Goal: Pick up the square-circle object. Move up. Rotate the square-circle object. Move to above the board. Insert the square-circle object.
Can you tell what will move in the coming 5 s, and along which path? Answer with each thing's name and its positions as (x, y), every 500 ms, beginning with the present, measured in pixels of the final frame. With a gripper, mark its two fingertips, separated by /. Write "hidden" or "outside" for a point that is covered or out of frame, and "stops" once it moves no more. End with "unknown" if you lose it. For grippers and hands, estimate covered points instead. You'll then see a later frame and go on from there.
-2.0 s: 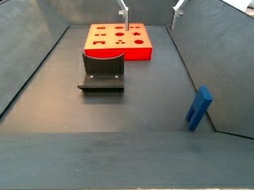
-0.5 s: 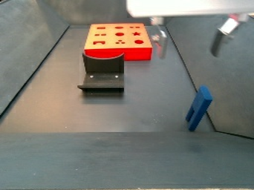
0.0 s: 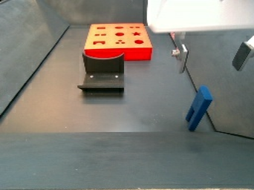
blue square-circle peg: (199, 107) (199, 107) (199, 107) (199, 107) (199, 107) (200, 106) (201, 104) (200, 100) (202, 93) (189, 64) (176, 36)
gripper: (183, 69)/(233, 67) (186, 84)/(231, 83) (185, 92)/(227, 92) (186, 97)/(227, 98) (180, 99)/(220, 100) (188, 103)/(213, 104) (192, 100)/(210, 101) (191, 96)/(209, 97) (193, 88)/(212, 89) (193, 71)/(213, 73) (172, 33)/(190, 35)

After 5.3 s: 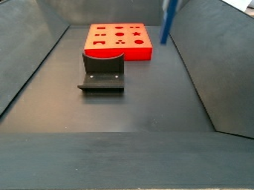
blue square-circle peg: (168, 19) (167, 22) (166, 25) (163, 40) (161, 56) (159, 66) stops
gripper: (162, 11)/(179, 13) outside/(176, 0) (159, 16)/(174, 16) (156, 40)/(170, 40) (153, 57)/(167, 57) (153, 60)/(165, 60) (144, 55)/(174, 56) (147, 38)/(179, 40) (148, 37)/(179, 43) (150, 36)/(177, 45) (154, 34)/(173, 47)

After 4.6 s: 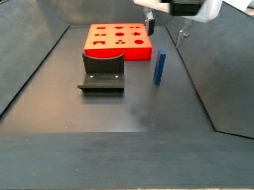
blue square-circle peg: (160, 66) (160, 66) (160, 66) (160, 66) (160, 66) (165, 50) (169, 34) (177, 12) (169, 2) hidden hidden
gripper: (151, 35)/(177, 46) (155, 34)/(172, 47) (159, 34)/(167, 48) (159, 42)/(165, 56) (157, 56)/(162, 72) (161, 51)/(163, 58) (168, 30)/(171, 35) (176, 5)/(180, 9) outside outside outside

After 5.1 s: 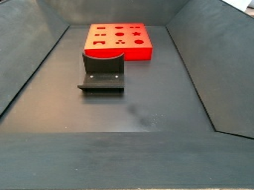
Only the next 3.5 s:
blue square-circle peg: hidden hidden hidden hidden (133, 0) (133, 5) (135, 10) (137, 13)
gripper: outside outside outside outside outside (125, 1)/(134, 1) (132, 11)/(141, 11) (132, 12)/(141, 12)

